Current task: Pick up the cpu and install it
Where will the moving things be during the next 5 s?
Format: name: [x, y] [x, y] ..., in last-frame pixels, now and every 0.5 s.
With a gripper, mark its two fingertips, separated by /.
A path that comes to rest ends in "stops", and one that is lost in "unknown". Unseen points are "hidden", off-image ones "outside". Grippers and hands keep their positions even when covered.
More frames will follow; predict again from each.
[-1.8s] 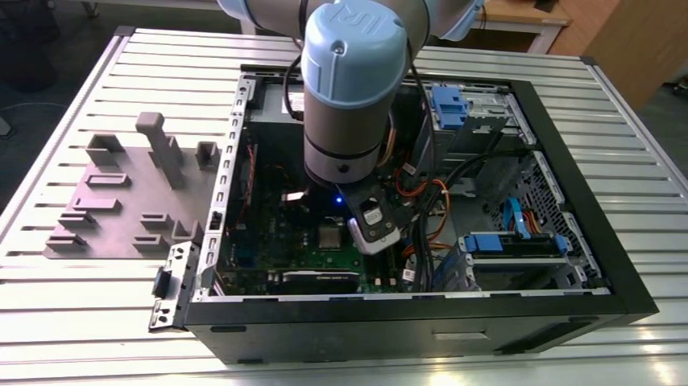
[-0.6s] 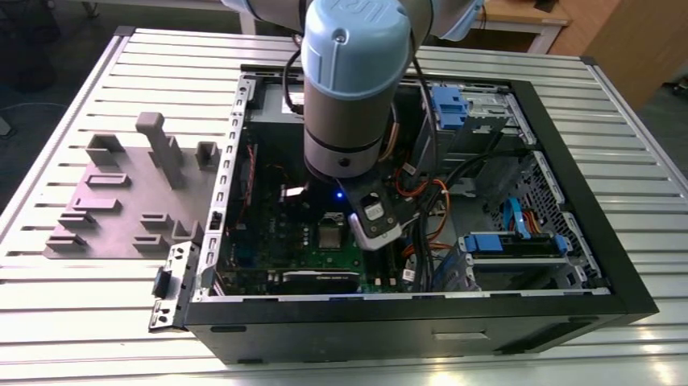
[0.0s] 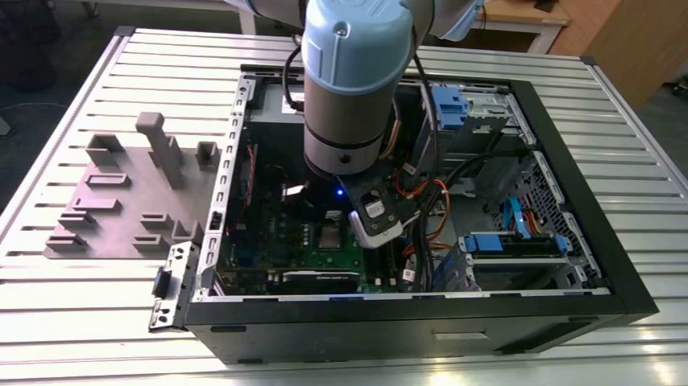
metal CPU socket load plate: [330, 220] [329, 228] [329, 235] stops
gripper: [348, 234]/[325, 234] [339, 234]/[333, 234] [336, 236]/[336, 236] [336, 236]/[336, 236] [336, 236]/[336, 236] [336, 236]/[336, 236] [337, 233]/[336, 233] [337, 229]/[337, 229] stops

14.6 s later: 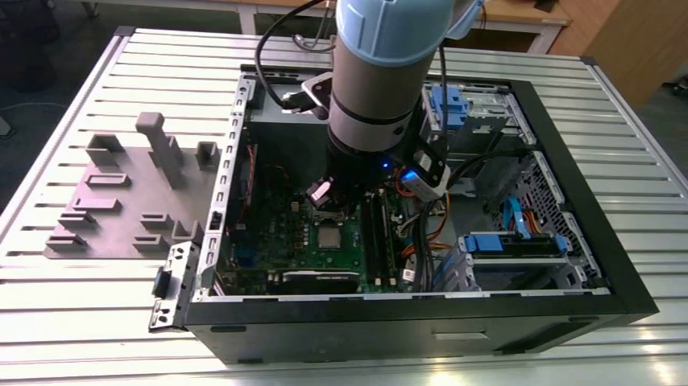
gripper: [352, 212]/[352, 212] [352, 212]/[352, 212] [353, 212]/[353, 212] [354, 211]/[354, 211] [354, 209]/[354, 209] [354, 203]/[354, 203] [355, 200]/[354, 200] [356, 197]/[355, 198] [357, 199]/[357, 199] [359, 191]/[358, 192] [358, 192]/[358, 192]

